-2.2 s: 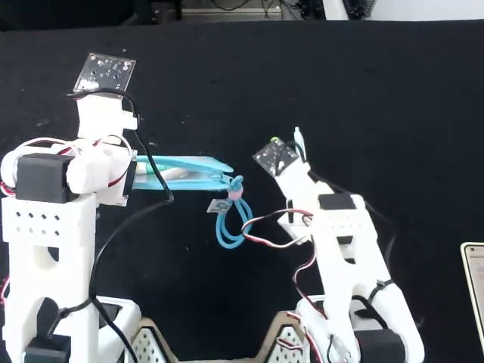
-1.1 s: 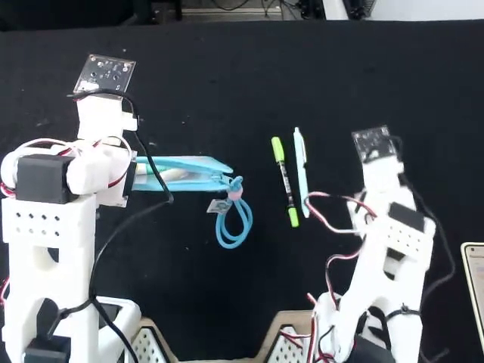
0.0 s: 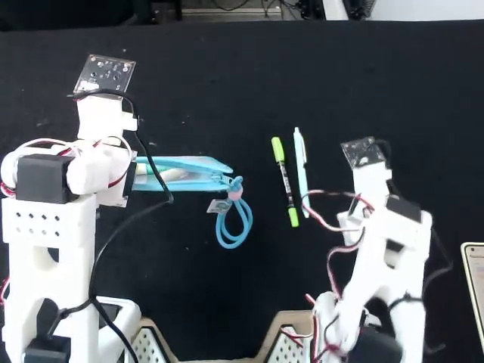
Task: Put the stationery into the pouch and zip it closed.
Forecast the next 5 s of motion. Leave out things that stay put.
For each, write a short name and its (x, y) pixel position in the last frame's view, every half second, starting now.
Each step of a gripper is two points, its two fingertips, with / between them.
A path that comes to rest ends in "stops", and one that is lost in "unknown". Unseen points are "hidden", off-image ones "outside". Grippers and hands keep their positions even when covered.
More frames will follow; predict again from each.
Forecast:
right gripper: (352, 234)/(375, 232) (365, 241)/(386, 237) (363, 245)/(385, 244) (358, 256)/(379, 255) (354, 255)/(375, 257) (360, 243)/(381, 244) (366, 231)/(387, 230) (359, 228)/(379, 222) (352, 225)/(371, 213) (366, 228)/(382, 222) (379, 232)/(394, 231)

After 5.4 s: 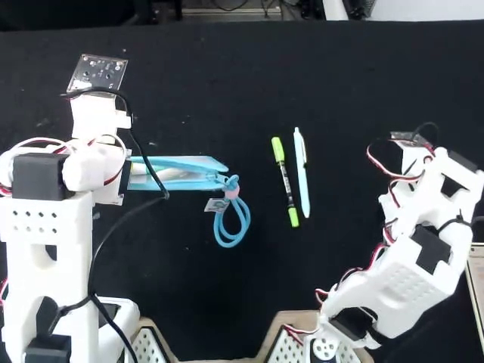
blue mesh zipper pouch: (173, 174) (173, 174) (173, 175) (172, 175) (172, 164) (172, 174) stops
pink and white eraser: hidden hidden hidden (216, 177) (188, 164) (178, 167) hidden hidden (177, 177) stops
right gripper: (389, 235)/(404, 238) (378, 232)/(392, 232) (367, 230)/(381, 227) (233, 184)/(249, 170) (173, 160)/(188, 143) (164, 164)/(177, 147) (164, 171)/(184, 147) (184, 170)/(212, 143) (272, 141)/(309, 127) (283, 158)/(314, 151) (277, 170)/(297, 165)

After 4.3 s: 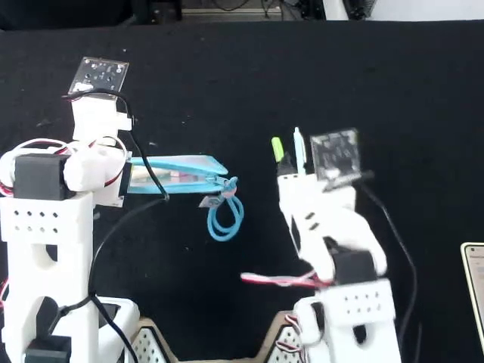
green highlighter: (285, 182) (285, 182) (286, 182) (284, 185) (341, 195) (379, 223) (380, 252) (380, 250) hidden hidden (380, 271)
right gripper: (286, 152)/(321, 144) (279, 167)/(303, 161) (275, 168)/(292, 164) (276, 168)/(284, 166) (337, 177)/(345, 177) (371, 204)/(380, 204) (370, 232)/(379, 231) (369, 228)/(379, 226) (374, 239)/(387, 237) (372, 249)/(385, 246) (370, 257)/(383, 253)

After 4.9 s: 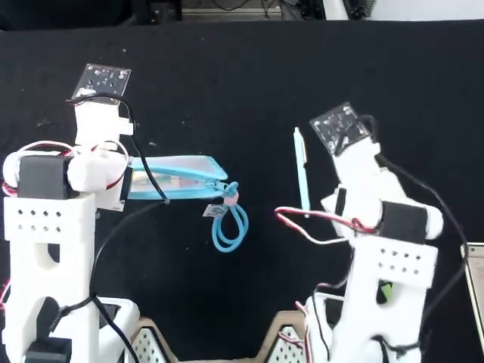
green highlighter: (380, 271) (380, 271) (379, 272) hidden hidden (359, 260) (253, 193) (222, 184) (190, 171) (176, 179) (178, 184)
right gripper: (371, 257)/(383, 253) (370, 257)/(383, 253) (369, 257)/(382, 254) (369, 256)/(381, 253) (370, 256)/(381, 252) (347, 247)/(360, 241) (238, 188)/(252, 173) (207, 186)/(220, 167) (177, 172)/(190, 155) (165, 180)/(182, 161) (181, 186)/(201, 152)

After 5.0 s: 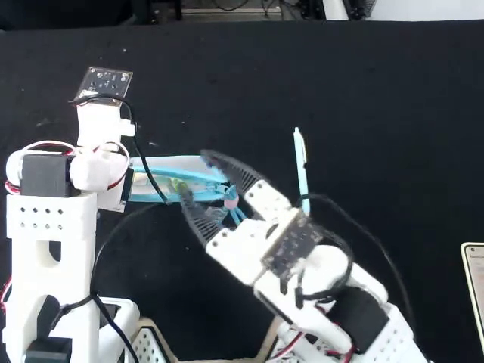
blue mesh zipper pouch: (174, 179) (174, 179) (174, 180) (174, 179) (174, 179) (175, 174) (175, 169) (174, 170) (174, 170) (173, 172) (174, 175)
green highlighter: (178, 184) (179, 184) (181, 186) (183, 185) (181, 185) (181, 178) (175, 169) (175, 169) (174, 169) (174, 172) (175, 181)
right gripper: (181, 186)/(201, 152) (175, 190)/(186, 175) (174, 189)/(182, 178) (177, 185)/(182, 178) (173, 202)/(181, 194) (180, 188)/(187, 180) (178, 173)/(197, 158) (175, 172)/(194, 158) (172, 171)/(192, 158) (170, 172)/(190, 159) (176, 178)/(197, 166)

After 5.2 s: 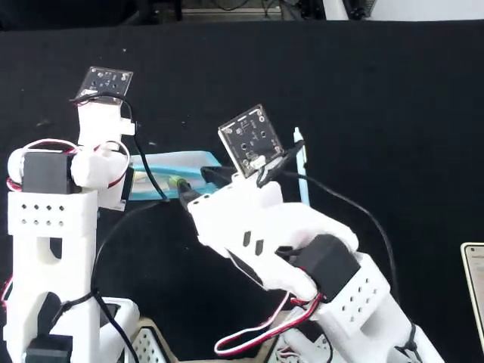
blue mesh zipper pouch: (174, 175) (173, 174) (173, 170) (173, 169) (173, 171) (169, 174) (166, 173) (164, 178) (162, 183) stops
green highlighter: (175, 181) (168, 181) (167, 175) (158, 175) (151, 178) (150, 178) (149, 176) (148, 178) (141, 185) (140, 188) (139, 189)
left gripper: (128, 178)/(123, 171) (126, 177)/(122, 169) (126, 175)/(122, 168) (126, 175)/(122, 168) (127, 176)/(122, 169) (124, 173)/(119, 166) (120, 170)/(115, 162) (119, 172)/(114, 165) (116, 179)/(111, 172) (115, 182)/(111, 175) (115, 184)/(111, 177)
right gripper: (180, 180)/(201, 169) (160, 192)/(177, 175) (158, 181)/(176, 168) (162, 176)/(171, 169) (172, 166)/(182, 162) (187, 172)/(199, 163) (237, 158)/(257, 147) (279, 170)/(304, 162) (289, 163)/(311, 159) (292, 158)/(312, 156) (293, 153)/(311, 152)

